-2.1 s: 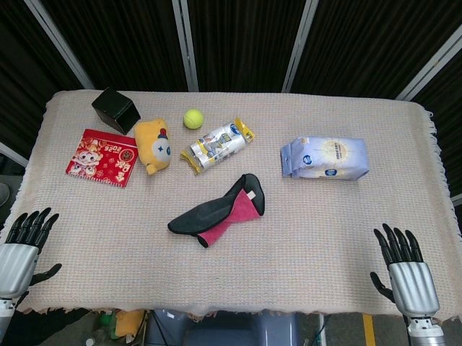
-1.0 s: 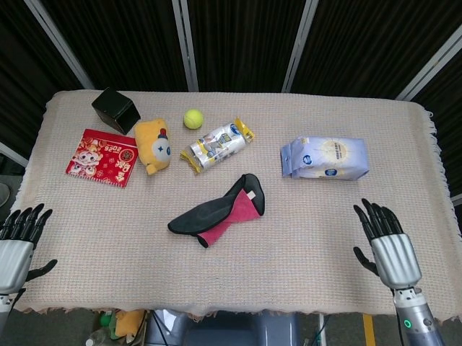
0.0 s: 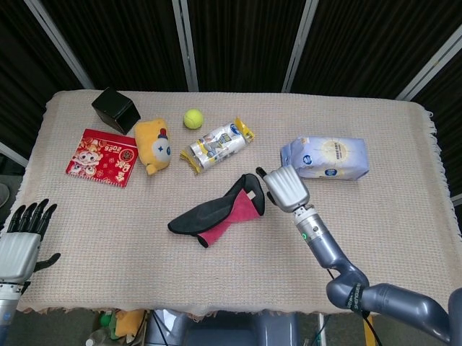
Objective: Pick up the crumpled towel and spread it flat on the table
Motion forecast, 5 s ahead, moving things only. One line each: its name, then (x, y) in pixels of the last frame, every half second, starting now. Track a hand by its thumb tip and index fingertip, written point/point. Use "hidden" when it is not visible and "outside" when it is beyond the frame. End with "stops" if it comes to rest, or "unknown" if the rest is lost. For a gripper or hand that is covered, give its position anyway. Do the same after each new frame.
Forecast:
dark grey and pink towel: (221, 211) (221, 211) (221, 211) (221, 211) (221, 211) (221, 211) (221, 211) (222, 210) (224, 209) (225, 206) (226, 198)
left robot hand: (59, 254)/(56, 205) (60, 254)/(57, 205) (61, 254)/(58, 205) (63, 255)/(60, 206) (64, 256)/(61, 207) (65, 257)/(63, 208) (66, 258)/(64, 209) (67, 258)/(66, 209) (70, 259)/(69, 210) (78, 256)/(77, 207) (100, 242)/(99, 192)
right robot hand: (269, 193)/(258, 169) (249, 187)/(243, 168) (240, 189)/(231, 169) (243, 188)/(235, 170) (243, 187)/(238, 173) (243, 186)/(239, 176) (242, 186)/(239, 179) (244, 185)/(241, 179) (251, 180)/(247, 173) (257, 170)/(253, 161) (252, 153)/(248, 142)

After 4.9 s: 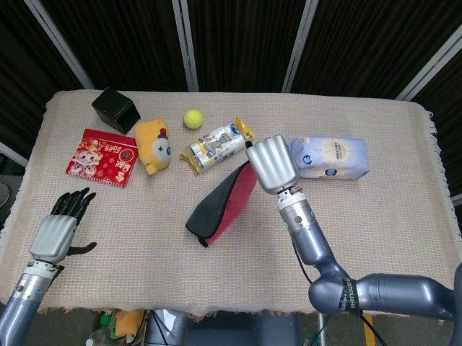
dark grey and pink towel: (225, 200) (228, 189) (227, 190) (227, 192) (227, 192) (227, 192) (228, 192) (229, 193) (229, 193) (228, 185) (239, 168)
left robot hand: (96, 244)/(95, 194) (116, 235)/(114, 185) (146, 226)/(144, 181) (170, 214)/(167, 184) (190, 208)/(189, 189) (196, 204)/(195, 192) (196, 203)/(195, 194) (195, 200)/(193, 195) (193, 192)/(193, 187) (190, 172)/(190, 166) (190, 156)/(190, 150)
right robot hand: (253, 156)/(249, 146) (249, 140)/(246, 129) (241, 143)/(238, 133) (237, 147)/(234, 138) (238, 149)/(235, 139) (242, 148)/(240, 138) (245, 148)/(242, 138) (247, 149)/(244, 139) (252, 149)/(249, 138) (265, 145)/(263, 134) (280, 136)/(278, 125)

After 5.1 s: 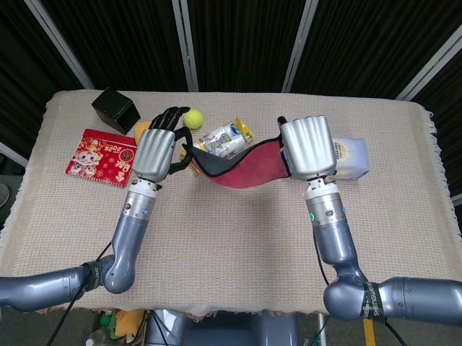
dark grey and pink towel: (242, 164) (238, 163) (236, 162) (241, 159) (245, 159) (249, 173) (249, 191) (245, 201) (240, 208) (238, 213) (238, 216)
left robot hand: (190, 153)/(190, 146) (180, 153)/(180, 147) (177, 156)/(176, 150) (181, 154)/(181, 148) (188, 157)/(188, 151) (190, 174)/(190, 169) (187, 197)/(186, 192) (185, 212)/(184, 207) (181, 224)/(181, 219) (180, 234)/(180, 230) (180, 242)/(180, 238)
right robot hand: (283, 134)/(282, 123) (299, 130)/(298, 119) (305, 133)/(305, 122) (309, 129)/(309, 118) (314, 129)/(315, 118) (323, 147)/(324, 137) (322, 175)/(323, 166) (319, 195)/(319, 186) (316, 212)/(315, 203) (313, 223)/(312, 215) (313, 231)/(311, 223)

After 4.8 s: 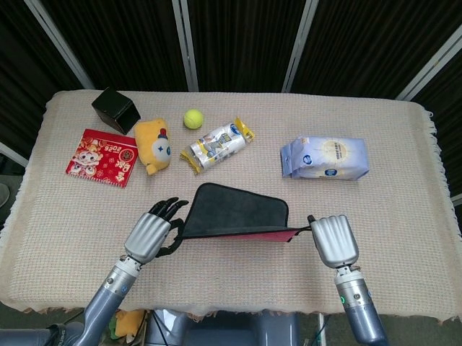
dark grey and pink towel: (238, 215) (238, 218) (241, 222) (244, 226) (244, 226) (244, 226) (244, 226) (244, 226) (243, 227) (243, 230) (241, 232)
left robot hand: (180, 239)/(180, 234) (179, 247)/(180, 243) (177, 254)/(179, 249) (176, 258)/(184, 244) (177, 257)/(195, 235) (185, 262)/(209, 246) (196, 269)/(220, 256) (209, 274)/(232, 265) (202, 277)/(224, 268) (193, 281)/(214, 272) (186, 283)/(208, 274)
right robot hand: (313, 228)/(311, 220) (313, 235)/(312, 228) (316, 239)/(315, 232) (321, 237)/(318, 221) (332, 234)/(325, 204) (346, 234)/(340, 197) (354, 232)/(349, 195) (357, 233)/(353, 196) (356, 234)/(351, 197) (353, 235)/(348, 197) (352, 236)/(347, 199)

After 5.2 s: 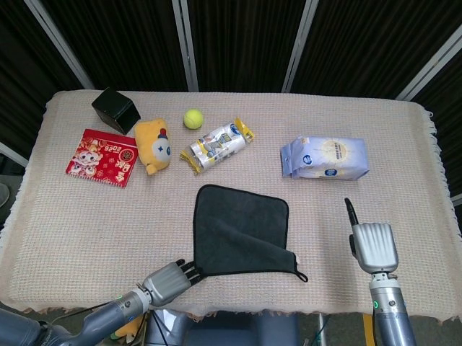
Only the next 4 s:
dark grey and pink towel: (241, 233) (240, 235) (237, 238) (235, 240) stops
left robot hand: (183, 284)/(206, 275) (176, 287)/(199, 279) (168, 291)/(193, 281) (161, 293)/(186, 281) (156, 296)/(182, 280) (152, 297)/(180, 269) (144, 291)/(172, 248) (111, 265)/(116, 216) (74, 267)/(69, 217)
right robot hand: (352, 236)/(346, 199) (350, 236)/(345, 200) (348, 238)/(342, 201) (346, 238)/(340, 202) (345, 239)/(339, 202) (345, 238)/(338, 201) (346, 238)/(340, 201) (359, 250)/(358, 209) (386, 264)/(391, 223)

